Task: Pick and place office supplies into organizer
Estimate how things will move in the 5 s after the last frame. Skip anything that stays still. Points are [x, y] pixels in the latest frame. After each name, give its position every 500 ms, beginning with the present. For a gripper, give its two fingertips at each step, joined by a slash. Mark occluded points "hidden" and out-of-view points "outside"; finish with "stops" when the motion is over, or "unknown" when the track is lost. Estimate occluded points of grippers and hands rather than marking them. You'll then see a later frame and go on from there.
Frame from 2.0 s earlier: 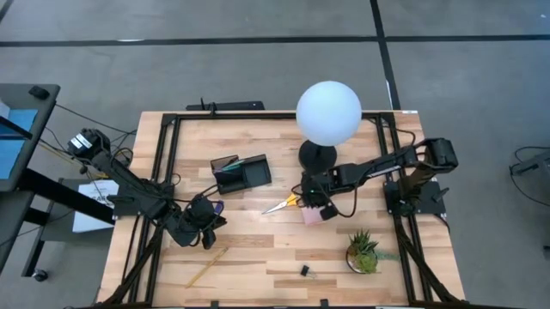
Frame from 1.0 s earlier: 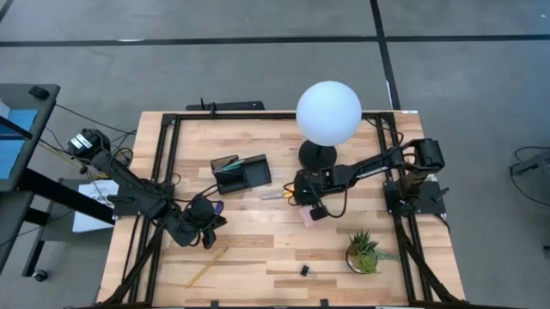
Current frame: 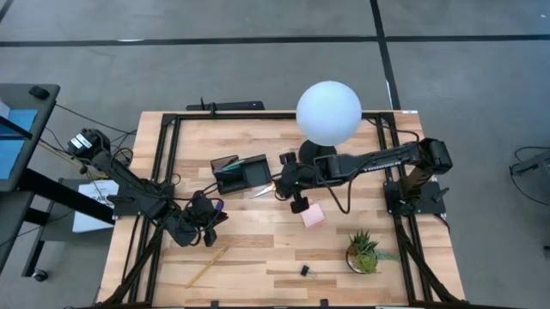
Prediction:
robot's left gripper: [228, 215]/[229, 217] [228, 216]/[228, 218] [228, 216]/[228, 218] [227, 216]/[228, 218] [227, 216]/[228, 218] [232, 212]/[233, 214] [249, 206]/[252, 212] [262, 199]/[266, 207] [261, 193]/[266, 200] [263, 197]/[266, 203] [265, 198]/[265, 199]
robot's right gripper: [277, 185]/[277, 185] [288, 188]/[287, 183] [291, 194]/[288, 185] [290, 194]/[289, 187] [290, 197]/[289, 192] [289, 194]/[289, 193] [286, 193]/[286, 192] [284, 193]/[284, 192] [283, 193]/[283, 193] [279, 193]/[279, 192] [278, 195]/[278, 194]

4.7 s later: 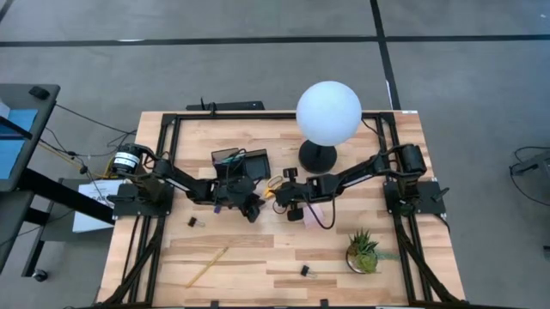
yellow-handled scissors: [270, 191] [271, 191] [272, 191] [242, 176] [233, 175] [229, 175] [226, 164] [232, 148] [241, 141] [240, 142] [236, 142]
robot's left gripper: [263, 198]/[266, 201] [265, 200]/[265, 200] [268, 197]/[268, 198] [236, 178]/[237, 179] [236, 178]/[236, 179] [236, 176]/[236, 177] [228, 172]/[228, 173] [232, 148]/[233, 149] [241, 144]/[241, 145] [237, 147]/[238, 148] [228, 153]/[229, 154]
robot's right gripper: [279, 193]/[279, 193] [279, 194]/[279, 193] [282, 177]/[282, 177] [279, 169]/[279, 169] [248, 168]/[249, 162] [244, 175]/[243, 165] [245, 175]/[244, 165] [251, 223]/[247, 215] [255, 238]/[251, 231] [256, 239]/[252, 233] [255, 235]/[251, 228]

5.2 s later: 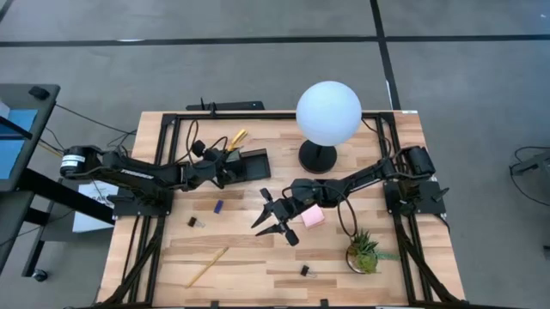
robot's left gripper: [228, 153]/[229, 154] [231, 154]/[231, 154] [232, 153]/[232, 154] [233, 153]/[233, 154] [233, 154]/[234, 155] [231, 153]/[234, 155] [227, 148]/[230, 151] [223, 163]/[225, 166] [226, 195]/[227, 198] [224, 223]/[225, 226] [227, 245]/[229, 249]
robot's right gripper: [255, 235]/[251, 228] [244, 182]/[244, 176] [249, 151]/[249, 150] [246, 139]/[246, 139] [243, 132]/[243, 132] [243, 132]/[243, 132] [243, 138]/[243, 138] [225, 181]/[225, 181] [241, 231]/[241, 231] [258, 221]/[258, 221] [263, 229]/[263, 229]

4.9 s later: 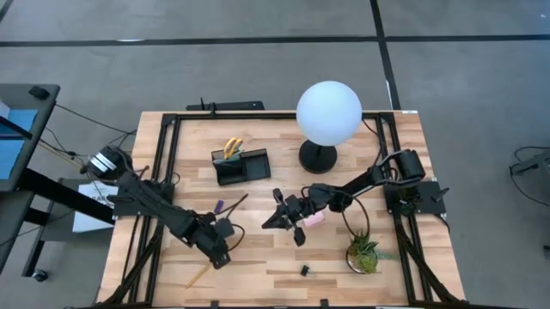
yellow pencil: [207, 267] [207, 267] [205, 270] [203, 272] [204, 272] [204, 273] [204, 273] [197, 265] [204, 257] stops
robot's left gripper: [226, 243]/[227, 247] [223, 240]/[227, 249] [225, 241]/[229, 250] [223, 236]/[227, 244] [208, 237]/[215, 242] [205, 238]/[213, 242] [206, 240]/[213, 244] [210, 243]/[211, 244] [221, 232]/[221, 232] [230, 213]/[230, 214] [216, 236]/[218, 239]

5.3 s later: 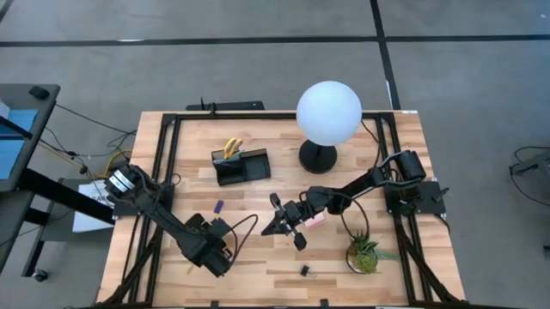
yellow pencil: [203, 257] [204, 254] [206, 250] [207, 250] [209, 249] [213, 241] [209, 203] [202, 171] [200, 162] [208, 171] [217, 190]
robot's left gripper: [215, 230]/[221, 237] [213, 232]/[219, 237] [213, 238]/[219, 242] [215, 237]/[220, 241] [220, 240]/[220, 240] [222, 230]/[222, 230] [229, 191]/[229, 191] [202, 147]/[203, 147] [205, 147]/[206, 147] [214, 158]/[214, 158] [224, 180]/[224, 181]
robot's right gripper: [261, 234]/[261, 234] [261, 234]/[261, 234] [260, 230]/[260, 230] [259, 225]/[259, 225] [259, 226]/[259, 226] [259, 231]/[258, 229] [252, 222]/[251, 217] [251, 215]/[250, 210] [248, 186]/[248, 181] [249, 168]/[249, 164] [243, 185]/[243, 181]

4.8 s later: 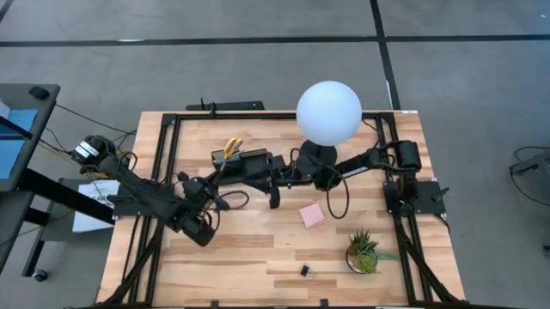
yellow pencil: [215, 181] [221, 204] [226, 212] [226, 212] [230, 210] [231, 209] [233, 205] [235, 191] [237, 168] [237, 159] [236, 157]
robot's left gripper: [221, 169]/[221, 169] [229, 196]/[230, 197] [236, 204]/[236, 205] [237, 203]/[237, 203] [243, 201]/[243, 201] [243, 200]/[243, 200] [242, 197]/[243, 198] [243, 184]/[244, 185] [242, 159]/[243, 160] [238, 148]/[238, 149] [236, 149]/[237, 150]
robot's right gripper: [243, 182]/[243, 178] [242, 196]/[242, 192] [241, 203]/[240, 198] [240, 201]/[240, 197] [241, 202]/[240, 197] [241, 200]/[241, 198] [241, 196]/[241, 195] [242, 181]/[242, 181] [239, 160]/[239, 160] [235, 153]/[235, 153] [235, 152]/[235, 151]

